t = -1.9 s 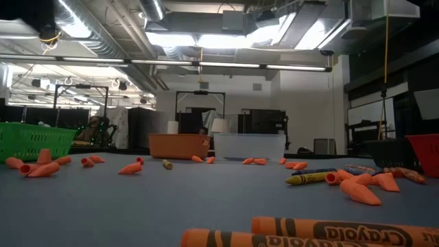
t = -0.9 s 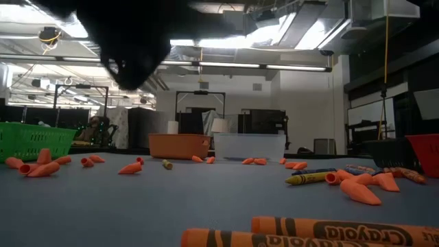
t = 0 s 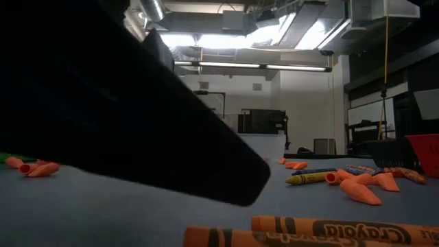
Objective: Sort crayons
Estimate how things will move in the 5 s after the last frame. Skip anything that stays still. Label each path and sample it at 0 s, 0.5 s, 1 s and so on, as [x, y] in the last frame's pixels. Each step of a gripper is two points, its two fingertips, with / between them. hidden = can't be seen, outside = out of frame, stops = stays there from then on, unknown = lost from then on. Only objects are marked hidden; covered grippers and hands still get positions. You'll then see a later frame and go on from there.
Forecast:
orange crayon: [316, 243] [316, 243] [316, 243] [320, 236] [294, 192] [214, 110] [134, 27] hidden hidden hidden hidden
orange crayon: [357, 232] [357, 232] [358, 232] [359, 229] [348, 217] [320, 201] [292, 184] [286, 181] stops
orange eraser cap: [360, 192] [360, 192] [361, 192] [361, 192] [359, 191] [354, 190] [349, 188] stops
robot's left gripper: [256, 170]/[258, 172] [222, 202]/[213, 217] outside outside [270, 216]/[271, 217] [264, 84]/[265, 84] outside outside outside outside [13, 41]/[20, 36]
robot's right gripper: outside outside outside outside outside outside/[434, 65] outside/[410, 51] outside/[410, 51] outside/[409, 48] [421, 71]/[383, 65] [381, 117]/[348, 114]

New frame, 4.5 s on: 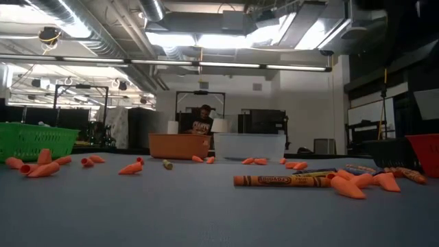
red crayon: [361, 169] [361, 169] [361, 169] [360, 169] [357, 169] [354, 170] [313, 142] [248, 94] [202, 69] [180, 95] [182, 112]
yellow crayon: [312, 178] [312, 178] [312, 178] [312, 178] [311, 177] [310, 177] [305, 176] [298, 176] [293, 175] stops
robot's left gripper: outside [13, 41]/[20, 36] [52, 36]/[58, 30] [56, 35]/[63, 29] [62, 33]/[68, 27] [68, 33]/[75, 26] [118, 27]/[123, 21] [134, 32]/[139, 27] [133, 34]/[138, 29] [135, 34]/[140, 29] [136, 33]/[141, 27]
robot's right gripper: [421, 71]/[383, 65] [381, 117]/[348, 114] [357, 148]/[330, 146] [363, 175]/[336, 170] [361, 180]/[335, 174] [348, 177]/[341, 175] [334, 166]/[330, 165] [243, 100]/[242, 99] [203, 61]/[203, 60] [182, 92]/[182, 92] [179, 100]/[182, 98]

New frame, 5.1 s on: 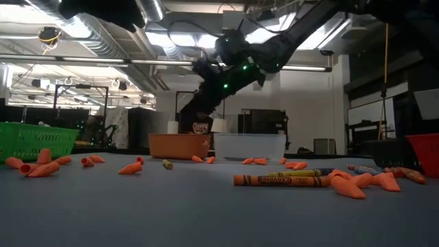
yellow crayon: [293, 175] [293, 175] [293, 175] [293, 175] [296, 175] [299, 176] [303, 176] [286, 150] [254, 104] [104, 73] [42, 95]
robot's left gripper: [138, 33]/[144, 27] [189, 58]/[196, 52] [282, 99]/[292, 92] [284, 163]/[294, 162] [282, 174]/[291, 174] [275, 179]/[284, 180] [277, 180]/[279, 181] [271, 170]/[272, 170] [227, 97]/[227, 97] [101, 70]/[101, 70] [26, 82]/[26, 82]
robot's right gripper: [183, 107]/[186, 104] [229, 65]/[228, 65] [285, 34]/[281, 37] [322, 23]/[315, 30] [340, 62]/[333, 68] [344, 81]/[335, 89] [331, 83]/[323, 90] [331, 73]/[322, 81] [341, 62]/[327, 70] [345, 85]/[331, 91] [341, 116]/[326, 121]

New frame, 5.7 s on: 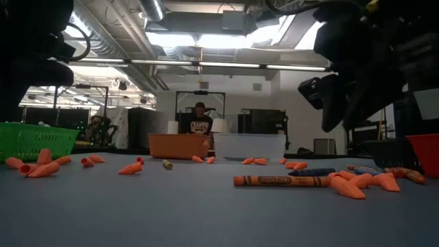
dark blue crayon: [312, 172] [312, 172] [312, 172] [309, 173] [276, 144] [235, 108] [244, 115] [251, 119] [252, 119] hidden [252, 119]
robot's left gripper: outside/[6, 107] [5, 110]/[13, 113] [7, 110]/[14, 114] [7, 111]/[15, 114] [43, 117]/[50, 119] [68, 118]/[76, 118] [135, 94]/[141, 90] [204, 60]/[210, 54] [249, 85]/[254, 77] [292, 135]/[300, 133] [270, 178]/[277, 181]
robot's right gripper: [343, 126]/[325, 129] [331, 133]/[315, 133] [326, 175]/[311, 171] [319, 176]/[316, 175] [294, 157]/[292, 156] [244, 109]/[244, 108] [253, 119]/[253, 118] [257, 120]/[257, 119] stops

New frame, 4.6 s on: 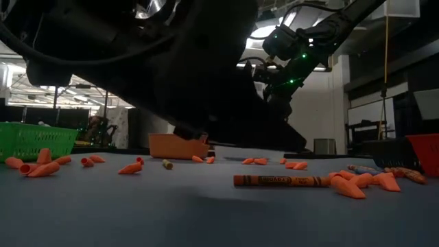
orange crayon: [286, 181] [286, 181] [275, 175] [266, 171] hidden hidden hidden hidden hidden hidden hidden
robot's left gripper: [295, 141]/[303, 140] [264, 184]/[271, 187] [264, 189]/[265, 189] [218, 124]/[218, 124] [48, 30]/[48, 29] outside outside outside outside outside outside
robot's right gripper: [256, 121]/[257, 117] [256, 121]/[257, 118] [255, 121]/[255, 118] [256, 122]/[256, 119] [262, 127]/[262, 124] [260, 127]/[260, 124] [254, 120]/[253, 122] [232, 98]/[231, 103] [208, 62]/[212, 69] [189, 108]/[197, 114] [160, 130]/[170, 137]

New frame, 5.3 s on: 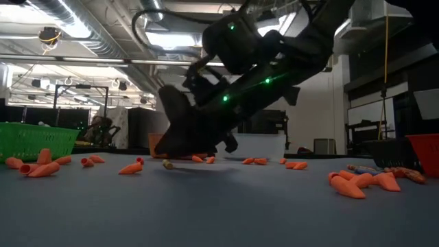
yellow crayon: [167, 165] [169, 165] [170, 165] [166, 165] [166, 165] [165, 163] [165, 163] [165, 163] [161, 161] [152, 146] [144, 131]
robot's left gripper: outside outside [0, 44]/[10, 38] [0, 44]/[10, 38] [0, 44]/[10, 37] [0, 43]/[9, 36] [0, 51]/[8, 45] [14, 71]/[20, 65] [97, 98]/[97, 97] [127, 118]/[128, 119] [118, 127]/[118, 127]
robot's right gripper: [157, 147]/[169, 151] [170, 168]/[180, 168] [175, 174]/[176, 174] [166, 172]/[166, 172] [162, 169]/[168, 169] [164, 163]/[173, 163] [167, 166]/[175, 166] [170, 169]/[172, 169] [163, 163]/[165, 163] [148, 147]/[149, 148] [138, 125]/[138, 127]

